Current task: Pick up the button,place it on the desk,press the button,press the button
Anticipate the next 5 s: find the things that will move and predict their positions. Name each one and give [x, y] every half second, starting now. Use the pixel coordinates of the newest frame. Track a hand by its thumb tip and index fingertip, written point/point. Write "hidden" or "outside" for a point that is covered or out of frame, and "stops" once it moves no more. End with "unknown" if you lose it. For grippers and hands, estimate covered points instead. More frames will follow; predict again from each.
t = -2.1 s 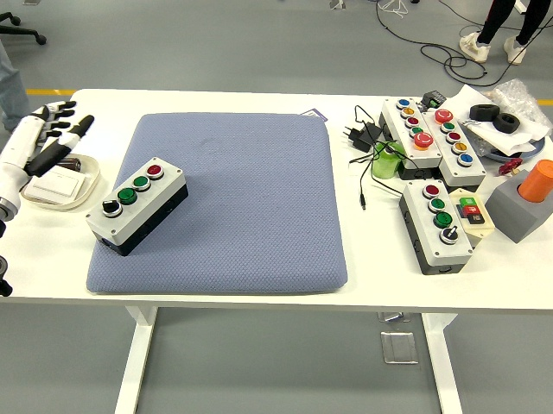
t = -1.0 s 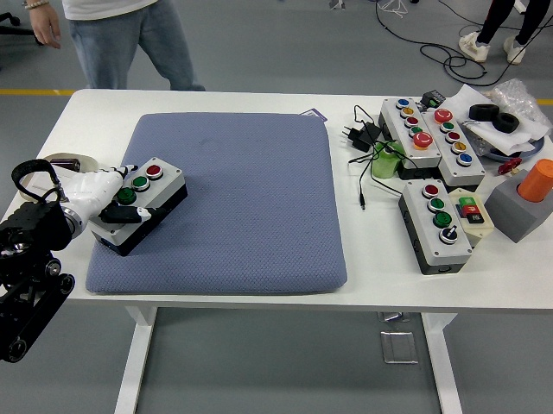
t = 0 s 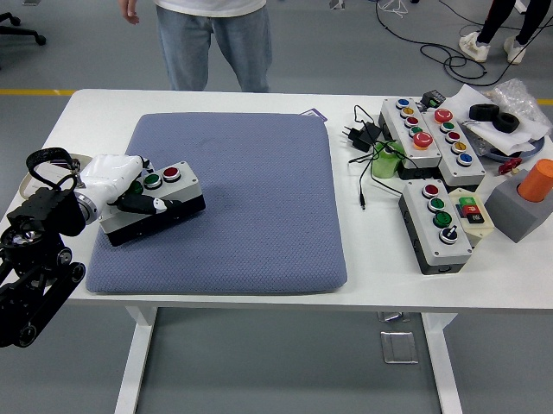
grey four-button control box: [151, 203] [204, 204] [220, 216] [221, 223] [226, 221] stops
white and black robot hand: [180, 204]/[153, 171] [231, 215]/[213, 171] [247, 231]/[234, 187] [247, 238]/[236, 193] [252, 232]/[245, 182] [254, 220]/[255, 160] [246, 198]/[251, 134] [222, 219]/[239, 206] [223, 213]/[243, 204] [223, 213]/[243, 202] [220, 215]/[239, 205]

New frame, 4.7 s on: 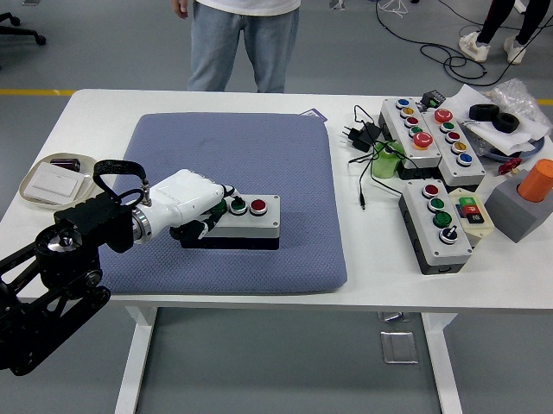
white and black robot hand: [221, 212]/[240, 203] [219, 218]/[238, 206] [226, 208]/[246, 196] [240, 208]/[259, 198] [242, 216]/[261, 206] [239, 210]/[259, 200] [226, 160]/[243, 140] [166, 96]/[171, 70] [86, 97]/[91, 90] [49, 107]/[68, 107] [45, 108]/[65, 108]

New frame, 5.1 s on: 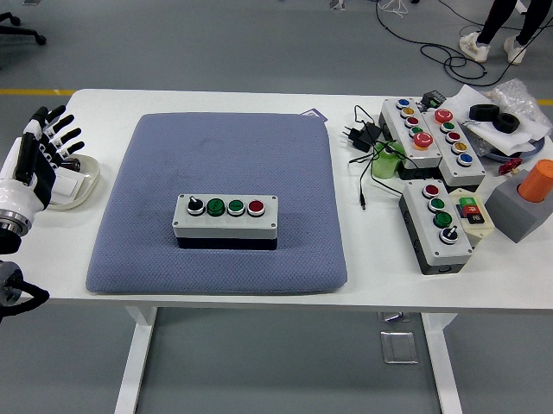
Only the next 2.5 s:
white and black robot hand: [45, 108]/[65, 108] [45, 111]/[65, 111] [57, 118]/[77, 118] [75, 118]/[94, 119] [81, 112]/[100, 113] [77, 108]/[96, 108]

